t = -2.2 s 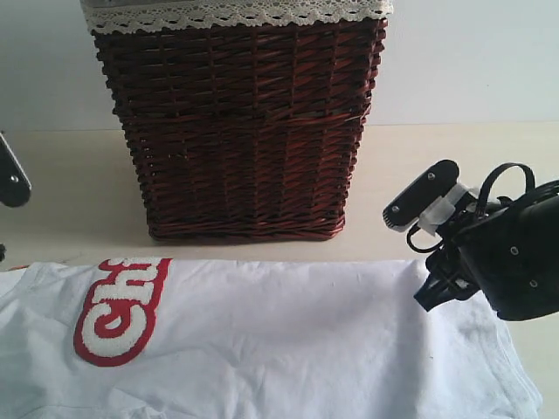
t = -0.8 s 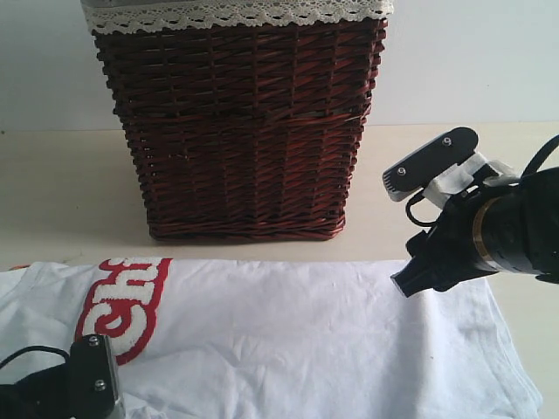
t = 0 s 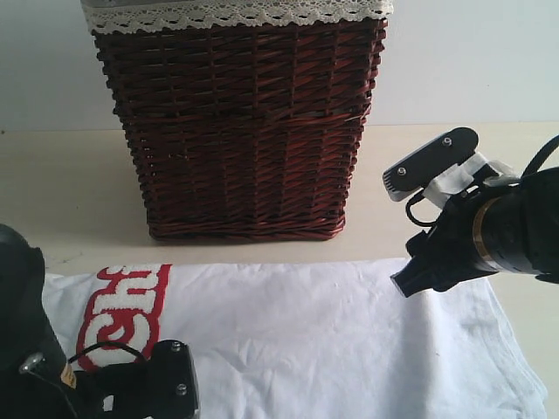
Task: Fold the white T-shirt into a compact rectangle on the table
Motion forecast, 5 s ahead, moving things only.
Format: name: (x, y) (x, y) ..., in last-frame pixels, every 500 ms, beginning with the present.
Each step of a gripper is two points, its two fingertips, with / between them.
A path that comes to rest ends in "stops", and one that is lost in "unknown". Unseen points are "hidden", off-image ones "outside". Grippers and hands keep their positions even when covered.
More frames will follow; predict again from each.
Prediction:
white T-shirt with red lettering: (263, 343) (263, 343) (266, 344) (268, 343) (273, 339) stops
robot's left gripper: outside outside outside outside (168, 253)/(169, 265) (104, 300)/(116, 370) (112, 353)/outside (107, 363)/(105, 370) (151, 250)/(146, 307) (69, 240)/(70, 241) (178, 326)/(178, 327)
robot's right gripper: (423, 257)/(472, 227) (423, 257)/(472, 227) (423, 257)/(472, 227) (423, 257)/(471, 227) (419, 261)/(467, 232) (416, 261)/(460, 234) (416, 261)/(460, 234) (416, 261)/(460, 234) (416, 262)/(460, 237) (410, 263)/(455, 238) (410, 263)/(455, 238)

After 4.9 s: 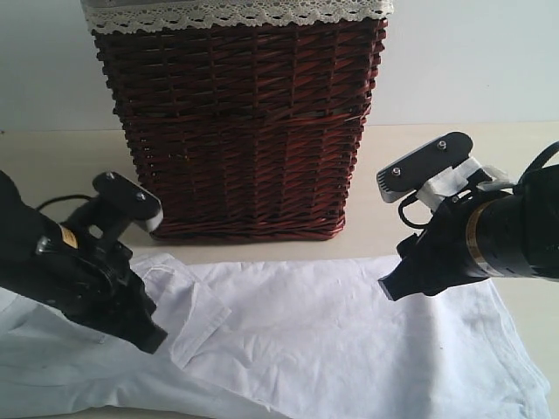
white T-shirt with red lettering: (273, 337) (273, 337) (272, 336) (272, 336) (272, 336) (272, 336) (272, 336) (266, 330) (250, 314) (315, 325) (352, 334)
robot's left gripper: (172, 305)/(173, 306) (173, 316)/(173, 317) (116, 239)/(116, 239) outside outside outside (2, 327)/(39, 299) (41, 335)/(46, 331) (30, 224)/(35, 219) (283, 202)/(290, 199) (525, 284)/outside
robot's right gripper: (410, 263)/(455, 238) (410, 263)/(455, 238) (409, 263)/(453, 238) (406, 263)/(450, 239) (405, 264)/(450, 241) (405, 263)/(450, 240) (401, 263)/(445, 239) (401, 264)/(444, 240) (488, 195)/(537, 170) (533, 171)/outside (546, 174)/outside

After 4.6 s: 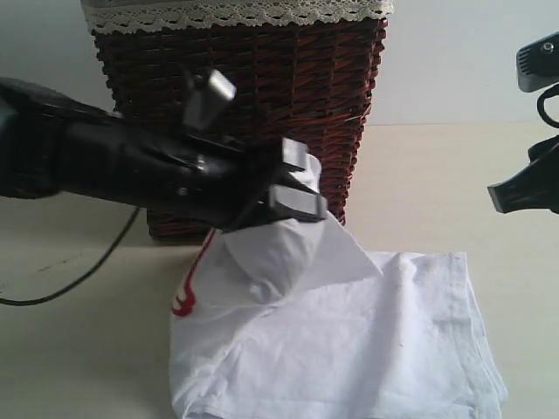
white T-shirt with red lettering: (329, 327) (357, 335) (380, 341) (382, 341) (384, 340) (398, 320) (398, 305) (400, 313) (366, 322) (332, 331) (307, 335)
robot's left gripper: (340, 216)/(347, 214) (497, 284)/outside (264, 316)/(277, 331) (262, 317)/(275, 332) (264, 314)/(278, 329) (265, 329)/(278, 344) (290, 356)/(304, 369) (296, 342)/(310, 355) (345, 329)/(361, 338) (257, 368)/(271, 379) (251, 284)/(253, 285)
robot's right gripper: (536, 173)/outside (543, 182)/outside (532, 319)/(532, 319) (482, 331)/(520, 317) (462, 362)/(488, 350) (456, 260)/(463, 257) (437, 221)/(444, 218) (442, 229)/(481, 212) (430, 252)/(430, 252) (392, 308)/(392, 308) (358, 279)/(359, 279)

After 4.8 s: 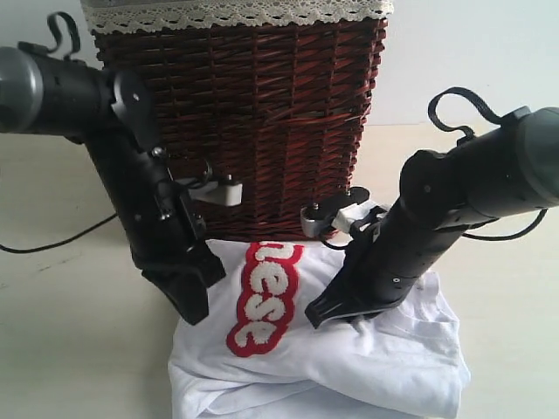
white T-shirt with red lettering: (314, 335) (296, 335) (278, 335) (264, 334) stops
robot's left gripper: (224, 324)/(226, 326) (326, 280)/(328, 281) (300, 325)/(304, 327) (257, 318)/(261, 321) (237, 172)/(237, 172) (112, 203)/(113, 204) (52, 256)/(52, 257) (49, 214)/(49, 214) outside outside outside
robot's right gripper: (351, 316)/(351, 316) (364, 283)/(364, 283) (348, 331)/(349, 331) (347, 305)/(347, 305) (413, 200)/(414, 200) (548, 157)/(549, 157) outside stops

